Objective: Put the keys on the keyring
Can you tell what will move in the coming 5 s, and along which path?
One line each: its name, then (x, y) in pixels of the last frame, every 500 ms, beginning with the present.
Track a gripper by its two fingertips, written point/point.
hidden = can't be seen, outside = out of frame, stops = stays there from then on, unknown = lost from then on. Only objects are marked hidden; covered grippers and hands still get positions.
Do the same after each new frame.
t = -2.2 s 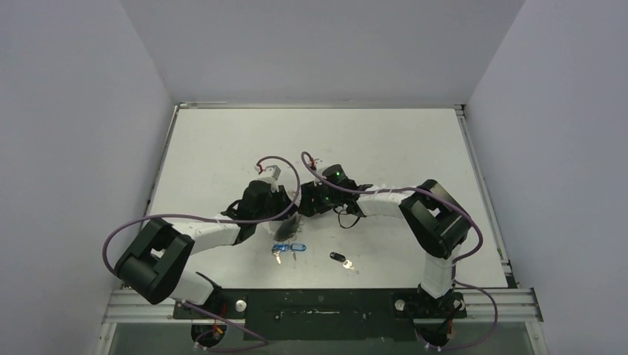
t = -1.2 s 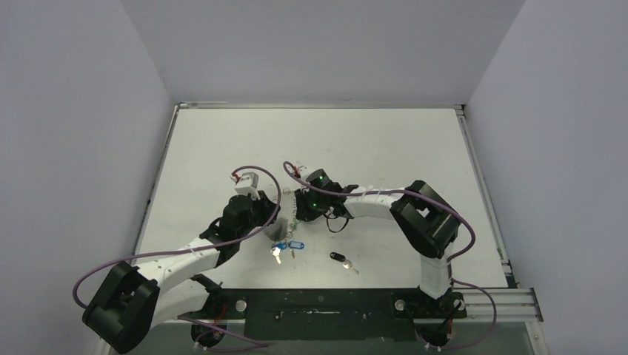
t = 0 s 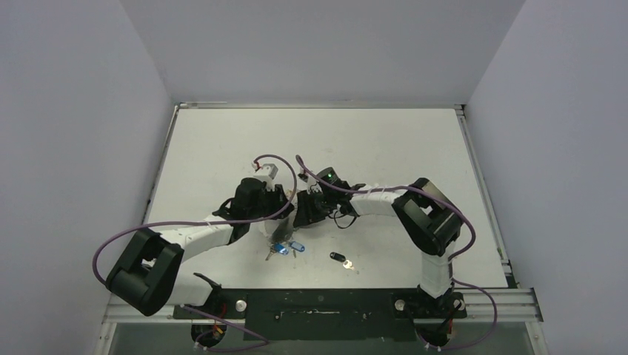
robot's left gripper: (285, 206)/(293, 206) (283, 211)/(291, 213) (280, 213)/(286, 213) (287, 217)/(293, 215) (292, 215)/(297, 214) (292, 214)/(296, 213) (290, 214)/(293, 213) (297, 214)/(298, 214) (294, 214)/(296, 214) (289, 220)/(291, 220) (281, 230)/(287, 230)
robot's right gripper: (294, 225)/(300, 223) (308, 218)/(320, 213) (310, 224)/(320, 214) (311, 211)/(315, 210) (299, 218)/(301, 217) (297, 216)/(299, 215) (299, 211)/(306, 211) (300, 212)/(306, 213) (300, 210)/(301, 211) (302, 212)/(306, 213) (295, 225)/(300, 225)

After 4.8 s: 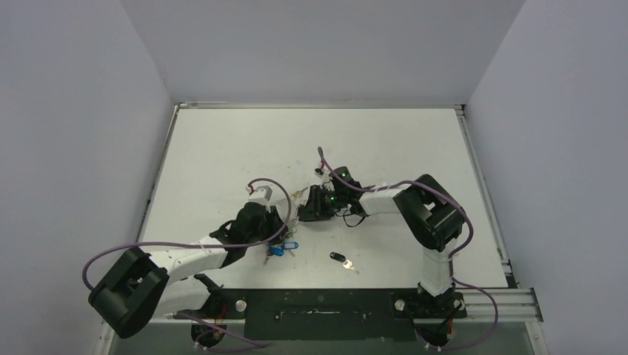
robot's left gripper: (281, 228)/(287, 227) (286, 234)/(289, 234) (283, 236)/(287, 237) (285, 232)/(291, 232) (292, 228)/(295, 228) (292, 228)/(295, 228) (255, 227)/(270, 224) (248, 236)/(264, 234) (262, 229)/(265, 229) (270, 224)/(276, 225) (277, 217)/(288, 216)
robot's right gripper: (300, 220)/(304, 220) (295, 225)/(299, 226) (295, 228)/(299, 228) (298, 233)/(301, 233) (296, 235)/(298, 235) (297, 234)/(299, 234) (303, 227)/(311, 227) (303, 227)/(312, 226) (303, 226)/(311, 226) (312, 217)/(321, 217) (303, 217)/(309, 218)

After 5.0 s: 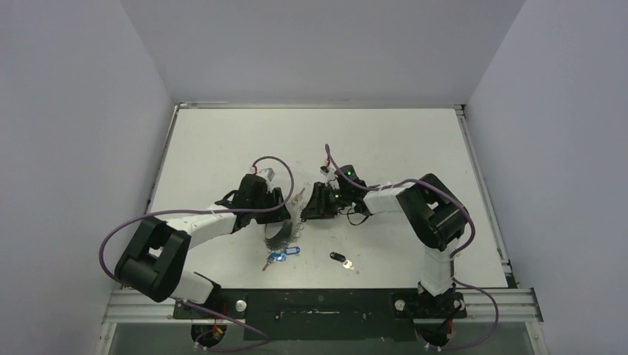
large metal keyring disc: (282, 225) (282, 224) (286, 221) (290, 216) (300, 209) (309, 201) (312, 206) (315, 219) (317, 227) stops
key with blue tag: (275, 259) (275, 257) (277, 256) (284, 253) (308, 248) (331, 244) (337, 245) stops
key with blue tag: (291, 251) (290, 250) (293, 251) (299, 250) (317, 242) (334, 235) (342, 236) (343, 238) (344, 237) (347, 231) (348, 231)
key with green tag: (286, 240) (286, 240) hidden hidden hidden (339, 219) (327, 224) (307, 231) (302, 236) (313, 241) (318, 244)
robot's left gripper: (278, 217)/(289, 216) (287, 213)/(295, 210) (288, 212)/(294, 210) (288, 206)/(294, 204) (285, 195)/(294, 194) (294, 197)/(306, 199) (274, 204)/(288, 203) (279, 219)/(291, 217) (295, 233)/(303, 232) (310, 230)/(316, 232) (297, 225)/(309, 228)
robot's right gripper: (302, 217)/(308, 218) (300, 215)/(303, 216) (301, 210)/(303, 211) (296, 200)/(297, 201) (305, 180)/(307, 180) (321, 194)/(323, 193) (296, 216)/(317, 203) (323, 219)/(342, 215) (322, 224)/(333, 222) (319, 219)/(330, 217) (318, 219)/(329, 217)

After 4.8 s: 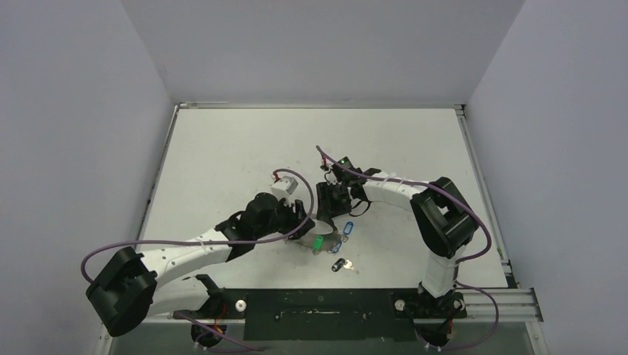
key with green tag: (318, 243) (319, 245) (311, 238) (306, 234) stops
key with yellow tag: hidden (291, 218) (297, 207) (299, 201) (299, 201) hidden hidden hidden hidden hidden (299, 201)
key with black tag: hidden (297, 231) (295, 221) (292, 215) (292, 215) (292, 215) (292, 215) hidden hidden hidden hidden
robot's left gripper: (302, 219)/(314, 223) (289, 241)/(298, 241) (288, 219)/(295, 217) (274, 212)/(286, 210) (279, 232)/(287, 229) (288, 228)/(292, 225) (281, 228)/(285, 225) (287, 232)/(293, 229) (298, 230)/(306, 230) (297, 231)/(303, 232) (298, 234)/(302, 235)
robot's right gripper: (318, 219)/(329, 217) (320, 221)/(332, 218) (315, 216)/(327, 214) (318, 218)/(333, 213) (306, 228)/(312, 225) (299, 228)/(302, 227) (294, 227)/(296, 226) (294, 230)/(296, 229) (297, 221)/(302, 219) (305, 215)/(311, 213) (307, 218)/(313, 216)

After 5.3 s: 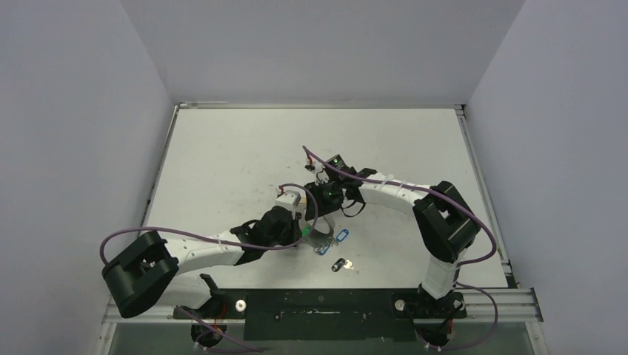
large metal keyring disc: (312, 225) (312, 225) (312, 225) (312, 225) (312, 225) (312, 225) (312, 225) (307, 223) (296, 219) stops
key with blue tag: (324, 250) (324, 250) (324, 250) (324, 250) (324, 250) (324, 250) (324, 250) (317, 251) (300, 253) (303, 253) (307, 254)
key with blue tag: (341, 237) (341, 237) (341, 237) (341, 237) (341, 237) (341, 237) (341, 237) (332, 239) (309, 243) (309, 250) (311, 252)
robot's left gripper: (298, 232)/(301, 233) (285, 229)/(295, 231) (265, 225)/(276, 227) (258, 229)/(269, 231) (258, 232)/(269, 234) (257, 231)/(269, 234) (257, 232)/(268, 234) (256, 232)/(267, 234) (265, 220)/(275, 225) (279, 217)/(287, 225) (286, 214)/(294, 225)
robot's right gripper: (307, 219)/(315, 215) (308, 214)/(320, 201) (314, 238)/(307, 216) (309, 240)/(302, 232) (301, 242)/(295, 237) (298, 238)/(294, 234) (299, 239)/(297, 236) (295, 233)/(294, 232) (294, 208)/(294, 205) (294, 210)/(294, 208) (295, 214)/(295, 212)

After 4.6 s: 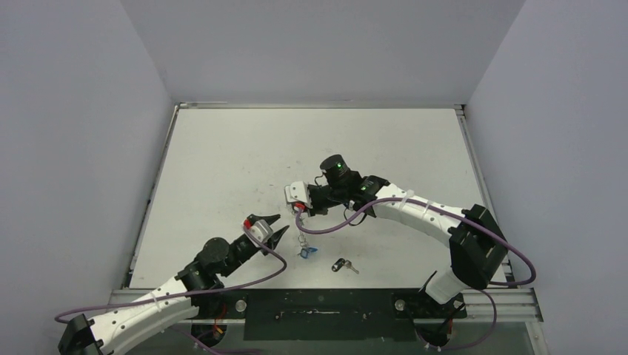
large metal keyring disc: (296, 216) (297, 219) (298, 223) (298, 227) (297, 228) (296, 229) (296, 232) (299, 236) (299, 236) (301, 233) (300, 230)
key with blue tag: (304, 253) (307, 254) (310, 256) (314, 257) (313, 256) (312, 257) (311, 263) (312, 268) (311, 269) (315, 261) (317, 256)
key with blue tag: (310, 251) (311, 252) (313, 254) (314, 255) (313, 254) (312, 255) (312, 260) (313, 265) (314, 267) (317, 259) (321, 254)
robot's left gripper: (281, 215)/(289, 224) (287, 214)/(295, 225) (292, 216)/(297, 223) (295, 218)/(298, 222) (296, 220)/(298, 222) (293, 217)/(294, 219) (294, 224)/(296, 226) (298, 229)/(299, 231) (299, 229)/(300, 231) (300, 224)/(301, 226) (300, 222)/(301, 224)
robot's right gripper: (294, 211)/(294, 209) (295, 215)/(295, 213) (295, 220)/(295, 218) (295, 221)/(295, 219) (296, 224)/(295, 221) (301, 224)/(300, 189) (310, 203)/(322, 171) (304, 204)/(318, 178) (313, 188)/(334, 177) (310, 201)/(325, 200) (298, 216)/(307, 218)

